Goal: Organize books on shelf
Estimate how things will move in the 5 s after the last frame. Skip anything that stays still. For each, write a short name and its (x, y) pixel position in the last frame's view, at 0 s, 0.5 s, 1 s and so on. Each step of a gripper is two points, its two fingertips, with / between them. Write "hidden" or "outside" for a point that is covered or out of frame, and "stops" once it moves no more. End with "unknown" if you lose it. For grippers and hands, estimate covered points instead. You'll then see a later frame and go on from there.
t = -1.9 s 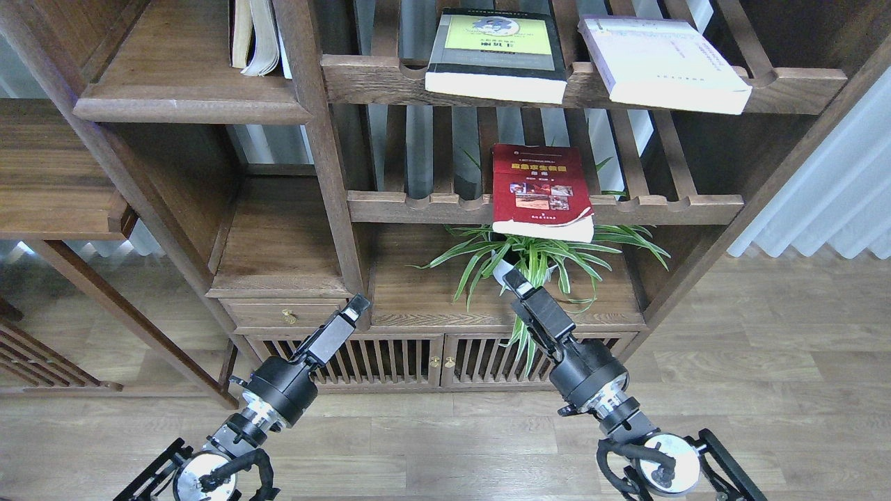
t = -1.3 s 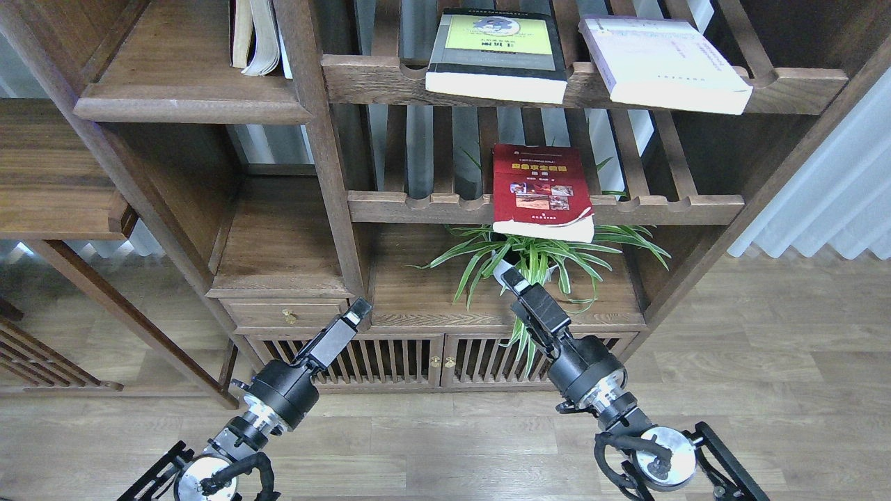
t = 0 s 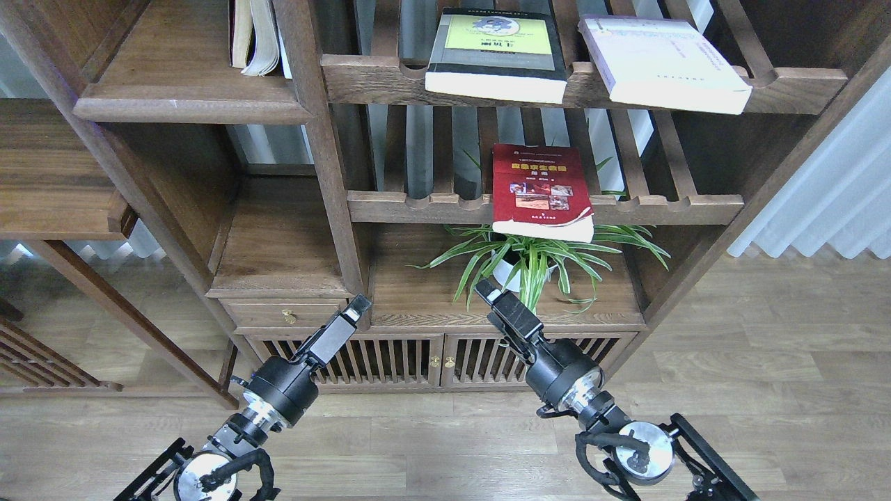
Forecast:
red book: (542, 191) (542, 191) (542, 191) (542, 191) (542, 191) (542, 191) (542, 191) (542, 191) (543, 190) (496, 201) (466, 281)
robot's left gripper: (337, 286)/(382, 329) (333, 284)/(379, 327) (332, 274)/(377, 316) (329, 275)/(374, 317) (266, 256)/(320, 290) (235, 264)/(292, 295) (235, 264)/(291, 294) (233, 265)/(290, 295) (232, 265)/(288, 295) (235, 272)/(291, 302) (209, 293)/(266, 322)
robot's right gripper: (512, 280)/(465, 319) (504, 259)/(460, 298) (495, 246)/(450, 288) (495, 250)/(446, 283) (514, 238)/(462, 264) (541, 242)/(488, 256) (557, 220)/(507, 230) (547, 211)/(527, 215) (547, 209)/(533, 212) (492, 235)/(489, 236) (466, 343)/(460, 347)

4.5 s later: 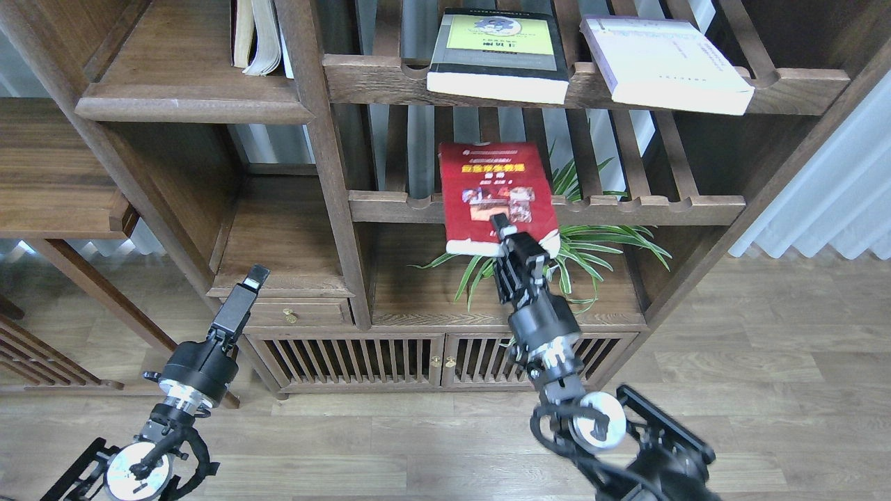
red book: (497, 199) (467, 279) (423, 360) (404, 377) (393, 388) (388, 392) (388, 392) (390, 398) (391, 401) (392, 404) (393, 410)
robot's left gripper: (235, 270)/(291, 301) (210, 292)/(267, 321) (197, 331)/(254, 352) (258, 349)/(305, 385) (279, 367)/(323, 407) (303, 370)/(347, 408) (329, 362)/(375, 397) (348, 369)/(389, 401) (359, 373)/(388, 397) (365, 378)/(373, 384) (370, 386)/(374, 388)
robot's right gripper: (493, 232)/(490, 233) (466, 342)/(461, 345) (429, 382)/(423, 387) (408, 403)/(402, 409) (401, 411)/(395, 417) (400, 412)/(394, 418) (400, 413)/(394, 419) (401, 417)/(394, 424) (401, 417)/(394, 424) (401, 416)/(393, 425) (417, 406)/(387, 437)

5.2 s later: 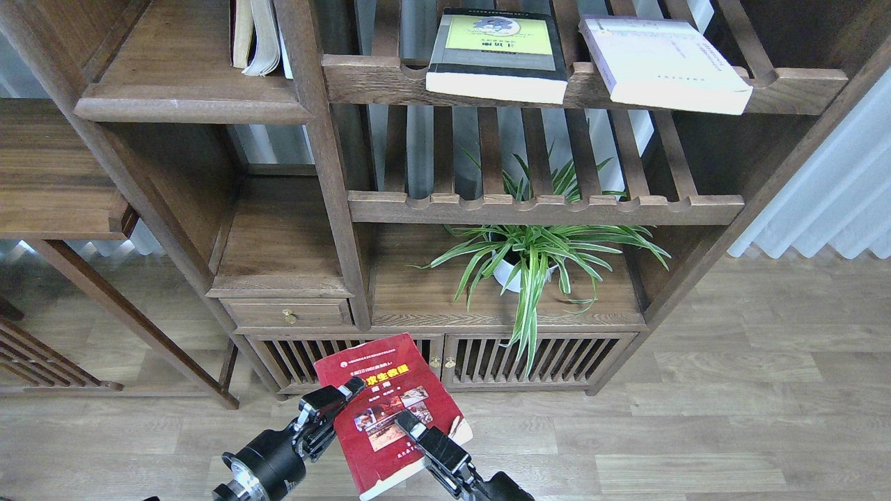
red book: (393, 415) (333, 415) (273, 398) (237, 363) (176, 273) (91, 128) (51, 29) (45, 0) hidden hidden hidden
robot's left gripper: (367, 388)/(369, 391) (326, 387)/(328, 389) (261, 357)/(263, 359) (220, 329)/(221, 332) (159, 230)/(161, 233) (43, 58)/(47, 62) outside outside outside outside outside
robot's right gripper: (419, 405)/(390, 435) (443, 388)/(395, 435) (493, 354)/(443, 390) (534, 323)/(482, 352) (582, 314)/(527, 333) (613, 308)/(556, 323) (613, 298)/(556, 311) (616, 309)/(559, 321) (621, 307)/(564, 317) (621, 317)/(564, 327) (621, 317)/(564, 327)

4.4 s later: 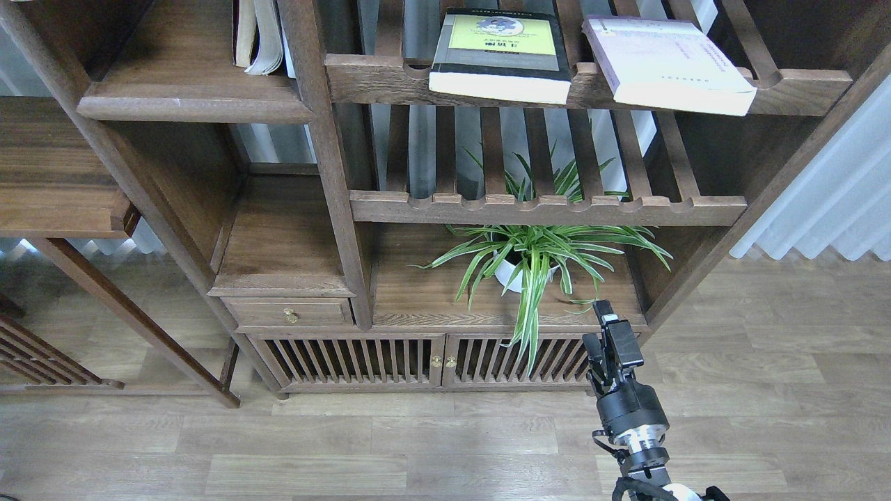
red book: hidden hidden hidden (186, 5) (198, 25) (173, 34) stops
robot's left gripper: outside outside outside outside outside outside outside/(189, 56) (195, 135)/(248, 193) (203, 169)/(251, 225) (205, 173)/(251, 229) (197, 169)/(245, 225)
robot's right gripper: (623, 316)/(566, 326) (620, 316)/(563, 326) (622, 318)/(565, 328) (623, 323)/(566, 332) (624, 331)/(567, 339) (612, 330)/(555, 338) (601, 302)/(543, 312) (644, 217)/(577, 226) (684, 154)/(606, 172) (677, 97)/(598, 116) (720, 83)/(641, 96)

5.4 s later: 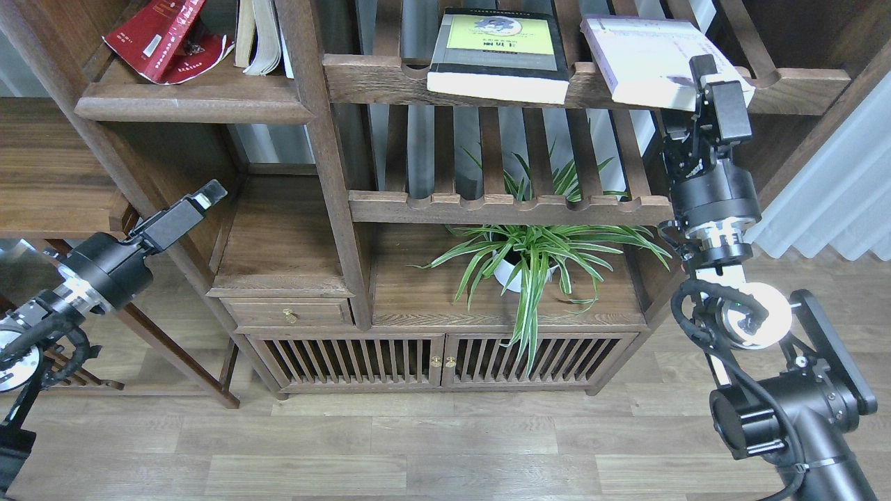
white and lavender book: (664, 64) (664, 63) (682, 49) (656, 144) (594, 259) (522, 319) (447, 371) (391, 381) (309, 344) (214, 286) (74, 73)
robot's left gripper: (189, 165)/(238, 221) (186, 168)/(235, 223) (183, 176)/(231, 230) (179, 219)/(228, 268) (237, 288)/(288, 322) (325, 310)/(371, 343) (383, 352)/(421, 387) (411, 384)/(413, 386) (359, 377)/(361, 379) (212, 274)/(213, 275) (55, 19)/(58, 23)
robot's right gripper: (714, 76)/(649, 85) (700, 75)/(679, 77) (709, 75)/(703, 75) (784, 235)/(779, 235) (677, 304)/(673, 304) (524, 346)/(520, 348) (466, 383)/(462, 386) (457, 405)/(452, 408) (491, 399)/(444, 431) (500, 403)/(449, 437) (494, 408)/(445, 444)

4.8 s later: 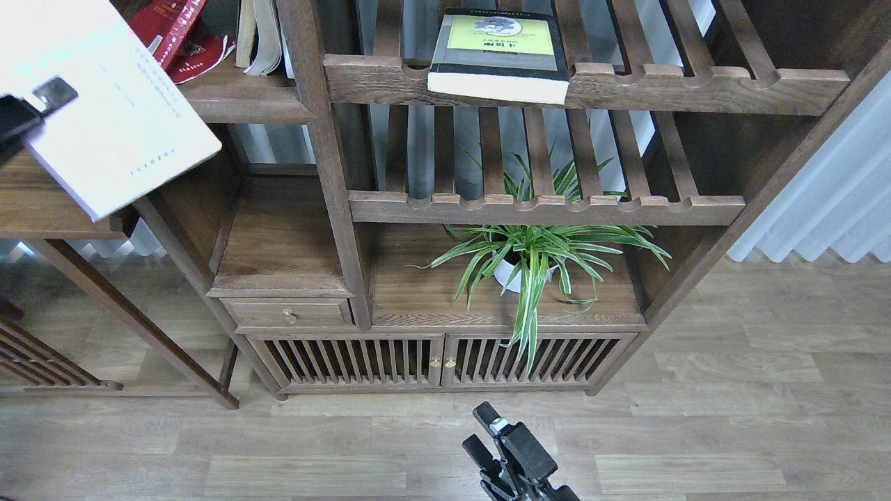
white and lavender book: (92, 95) (39, 30) hidden (111, 0) (125, 8) (145, 20) stops
robot's left gripper: (89, 105)/(91, 107) outside outside outside outside outside (81, 32)/(116, 110) (90, 145)/(122, 210) (103, 160)/(134, 223) (101, 166)/(132, 229) (100, 173)/(132, 235)
robot's right gripper: (497, 405)/(447, 439) (494, 409)/(445, 445) (495, 412)/(446, 449) (497, 413)/(448, 450) (502, 418)/(451, 456) (497, 355)/(446, 398) (452, 182)/(390, 234) (459, 126)/(397, 172) (499, 73)/(436, 109) (522, 46)/(486, 61) (509, 58)/(505, 60)

